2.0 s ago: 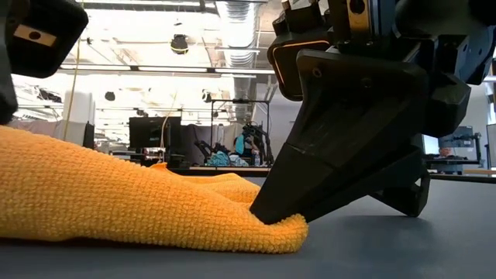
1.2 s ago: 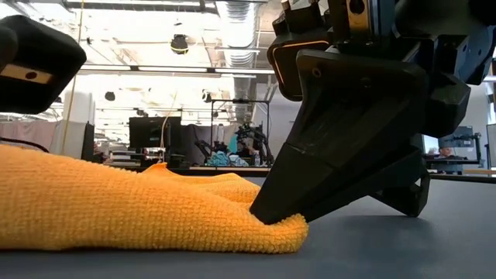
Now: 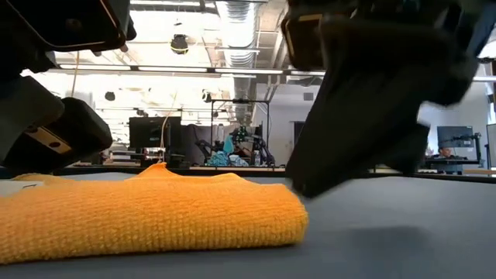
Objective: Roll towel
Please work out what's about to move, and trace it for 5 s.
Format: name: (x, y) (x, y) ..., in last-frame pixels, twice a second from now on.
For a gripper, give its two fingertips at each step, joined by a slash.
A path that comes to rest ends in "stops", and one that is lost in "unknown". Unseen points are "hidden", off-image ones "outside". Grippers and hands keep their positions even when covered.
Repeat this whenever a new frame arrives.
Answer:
orange towel: (146, 215) (146, 215) (146, 215) (144, 214) (135, 211) (138, 212) (167, 222) (159, 215) (163, 215) (165, 211) (166, 208)
robot's left gripper: outside outside outside outside outside outside outside outside (35, 202)/outside (23, 233)/(18, 234) (2, 243)/(0, 244)
robot's right gripper: (276, 196)/(283, 209) (306, 129)/(291, 133) (284, 156)/(256, 139) (275, 257)/(245, 205) outside/(223, 250) outside (299, 256)/(299, 258) (270, 239)/(271, 241) (265, 234)/(266, 236) (270, 235)/(273, 240) (297, 115)/(298, 154)

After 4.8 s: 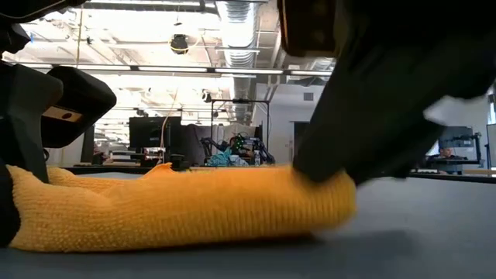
orange towel: (167, 207) (164, 211) (164, 212) (164, 215) (158, 215) (168, 220) (160, 218) (155, 215) stops
robot's left gripper: (5, 241)/(3, 241) outside outside outside outside outside outside outside (26, 136)/outside (50, 173)/outside outside
robot's right gripper: (281, 194)/(286, 218) (331, 33)/(301, 82) (305, 215)/(272, 186) (283, 210)/(257, 184) (258, 261)/(257, 256) (274, 263)/(274, 265) (251, 262)/(253, 265) (250, 262)/(252, 264) (250, 263)/(252, 265) (251, 264)/(253, 266) (252, 247)/(261, 259)

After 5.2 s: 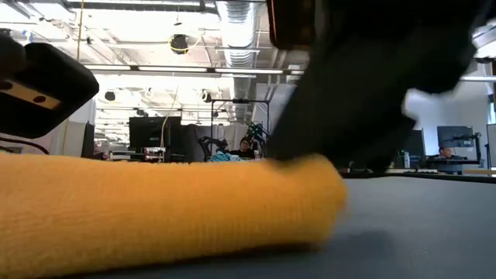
orange towel: (159, 212) (163, 217) (161, 217) (148, 211) (143, 212) (139, 218) (138, 219) (137, 220) (129, 224) (120, 218) (119, 213)
robot's right gripper: (253, 175)/(260, 201) (178, 112)/(188, 126) (130, 197)/(131, 197) (150, 210)/(151, 210) (155, 196)/(156, 196) (163, 90)/(170, 99) (163, 173)/(164, 136) (144, 276)/(147, 208) (160, 259)/(162, 250) (132, 251)/(135, 251) (133, 239)/(136, 239)

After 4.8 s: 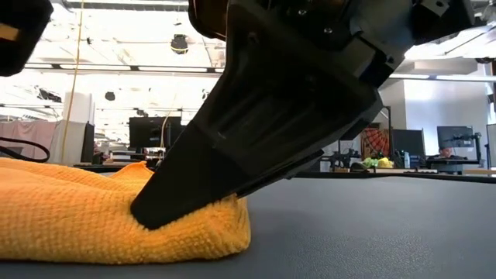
orange towel: (119, 213) (119, 213) (113, 208) (109, 205) (112, 209) (105, 207) (96, 204) (95, 205) stops
robot's right gripper: (130, 235)/(134, 236) (134, 238)/(137, 239) (136, 237)/(140, 239) (129, 192)/(133, 195) (164, 218)/(168, 220) (170, 210)/(183, 216) (134, 105)/(148, 120) (103, 176)/(123, 159) (131, 195)/(140, 187) (164, 222)/(165, 222) (170, 227)/(171, 228)

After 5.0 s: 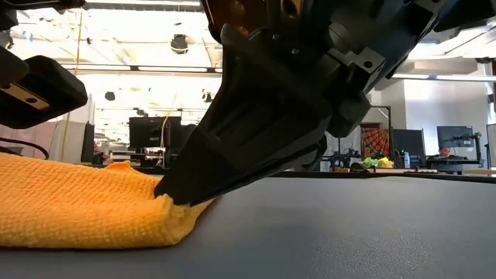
orange towel: (91, 204) (88, 201) (77, 190) (77, 190) (95, 204) (99, 215) (91, 219) (86, 220) (80, 221) (76, 222) (76, 215)
robot's left gripper: outside outside outside (61, 102)/(7, 94) (15, 182)/outside outside outside outside outside outside outside
robot's right gripper: (170, 227)/(171, 228) (177, 234)/(178, 234) (177, 233)/(178, 233) (176, 231)/(177, 231) (175, 231)/(177, 231) (176, 145)/(192, 160) (34, 130)/(80, 131) outside/(109, 250) outside (52, 242)/(57, 244) (50, 224)/(55, 226)

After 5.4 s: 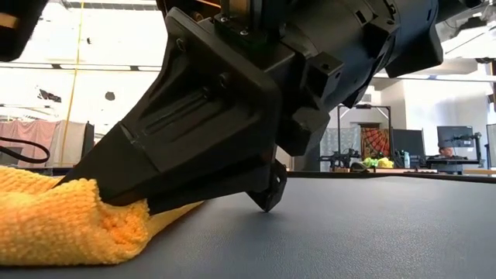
orange towel: (76, 215) (76, 215) (76, 214) (71, 215) (45, 205) (49, 202) (51, 199) (51, 198) (51, 197) (48, 198) (45, 198)
robot's right gripper: (51, 225)/(56, 228) (52, 224)/(57, 227) (77, 236)/(82, 238) (74, 245)/(90, 250) (60, 182)/(88, 198) outside/(25, 86) outside outside/(7, 183) (18, 194)/(21, 194) (47, 222)/(50, 222) (52, 210)/(55, 211)

